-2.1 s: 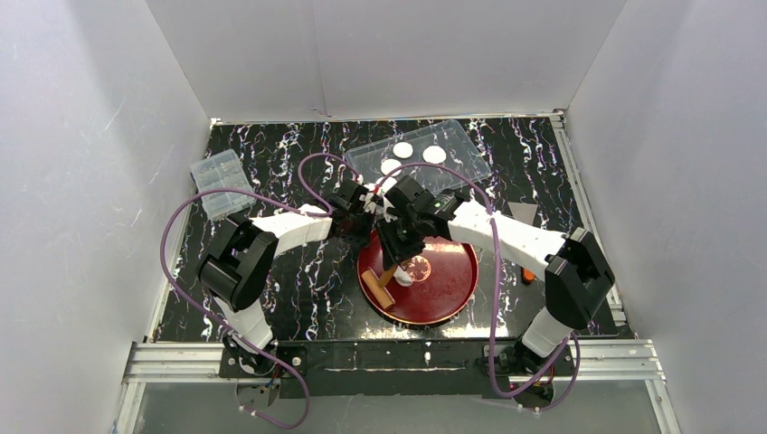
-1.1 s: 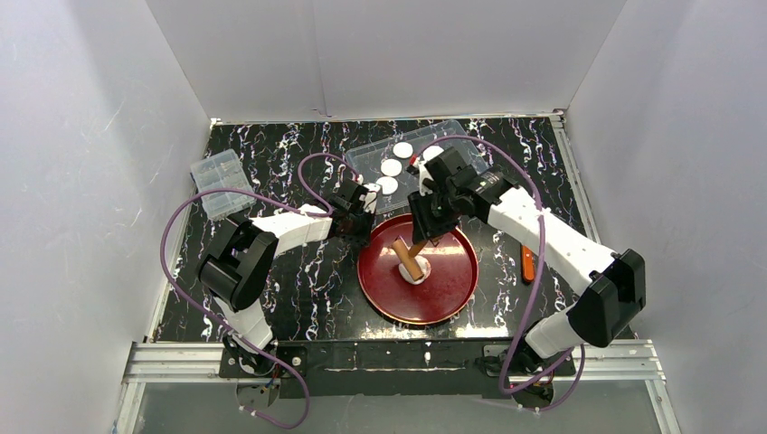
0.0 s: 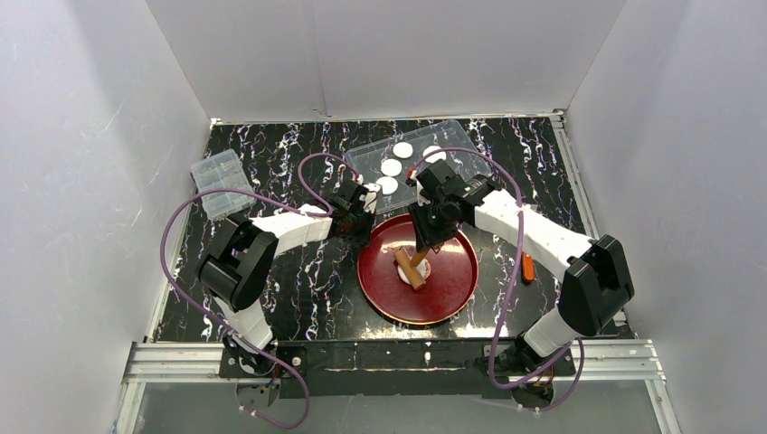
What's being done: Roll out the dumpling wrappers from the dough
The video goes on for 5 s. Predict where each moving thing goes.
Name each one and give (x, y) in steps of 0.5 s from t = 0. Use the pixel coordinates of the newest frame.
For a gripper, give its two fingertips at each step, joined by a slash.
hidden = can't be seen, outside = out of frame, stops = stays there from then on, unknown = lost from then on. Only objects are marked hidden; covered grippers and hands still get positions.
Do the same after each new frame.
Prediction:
wooden dough roller: (413, 264) (416, 263) (418, 261) (419, 260) (426, 257) (423, 258) (412, 261) (398, 266) (384, 273) (395, 263) (408, 253)
right gripper: (419, 248)/(429, 252) (421, 247)/(430, 251) (424, 245)/(434, 249) (426, 244)/(436, 247) (433, 240)/(443, 244) (431, 241)/(440, 244) (418, 246)/(428, 249) (405, 251)/(415, 254) (392, 255)/(402, 259) (401, 248)/(411, 252) (413, 240)/(422, 243)

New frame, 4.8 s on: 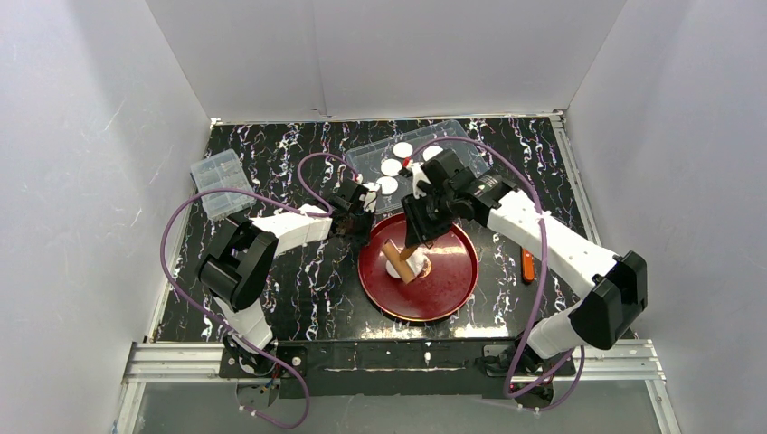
wooden dough roller: (403, 257) (418, 246) (421, 247) (415, 255) (412, 258) (413, 257) (414, 257) (416, 256) (420, 254) (427, 250) (428, 249)
right gripper: (407, 243)/(417, 247) (424, 232)/(433, 237) (426, 232)/(435, 237) (418, 240)/(428, 244) (415, 242)/(425, 246) (418, 241)/(428, 244) (424, 238)/(433, 242) (430, 235)/(439, 240) (434, 234)/(442, 239) (440, 230)/(448, 236) (441, 230)/(449, 235)

